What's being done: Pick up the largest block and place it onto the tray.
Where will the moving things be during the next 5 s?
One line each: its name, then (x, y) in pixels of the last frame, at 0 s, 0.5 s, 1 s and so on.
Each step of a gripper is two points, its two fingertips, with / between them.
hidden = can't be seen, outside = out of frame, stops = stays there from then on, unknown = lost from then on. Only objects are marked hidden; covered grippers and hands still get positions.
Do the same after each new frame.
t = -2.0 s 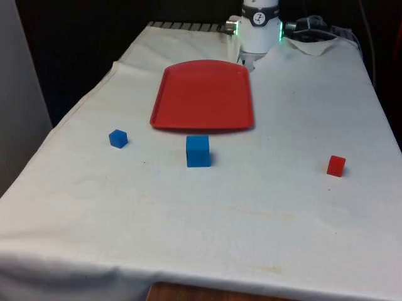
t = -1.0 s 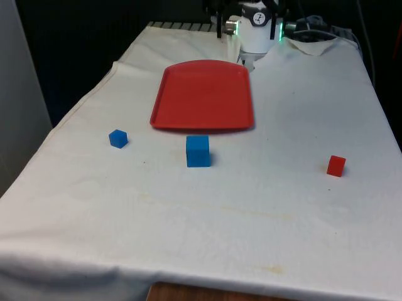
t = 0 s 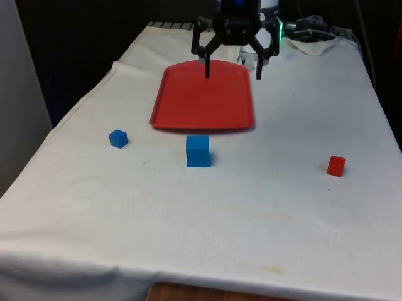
large blue block: (198, 151) (198, 151) (198, 151) (198, 151) (198, 151) (198, 151) (198, 151) (194, 152) (193, 138) (195, 115) (200, 98)
black two-finger gripper: (207, 78)/(258, 79) (194, 93)/(243, 93) (180, 110)/(227, 108) (177, 124)/(224, 123) (174, 132)/(219, 130) (172, 144)/(217, 143) (175, 153)/(213, 153) (179, 156)/(208, 156) (180, 143)/(207, 143) (181, 120)/(209, 119) (186, 104)/(214, 102)

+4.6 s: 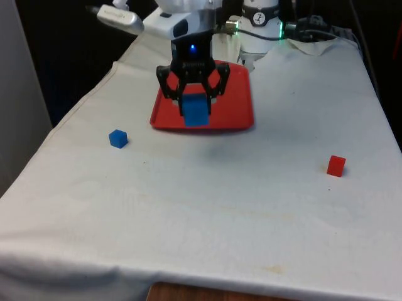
large blue block: (195, 110) (201, 95) (206, 83) (210, 81) (214, 75) (217, 70) (217, 71) (217, 72) (215, 76) (216, 81) (210, 89)
black two-finger gripper: (182, 115)/(209, 114) (187, 101)/(215, 99) (193, 89)/(221, 87) (197, 87)/(224, 84) (201, 81)/(227, 77) (205, 78)/(230, 72) (206, 78)/(230, 72) (205, 79)/(229, 74) (204, 82)/(227, 78) (205, 86)/(227, 82) (198, 94)/(220, 90)

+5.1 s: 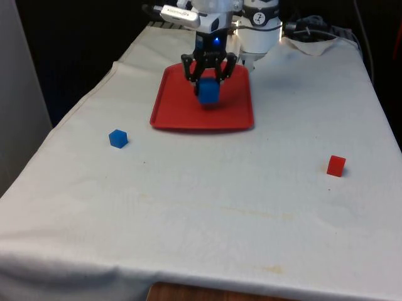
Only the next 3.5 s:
large blue block: (209, 91) (206, 92) (203, 93) (201, 95) stops
black two-finger gripper: (197, 95)/(219, 92) (194, 96)/(216, 93) (191, 97)/(213, 95) (186, 96)/(213, 94) (181, 93)/(215, 93) (179, 93)/(214, 92) (175, 90)/(212, 88) (172, 84)/(211, 82)

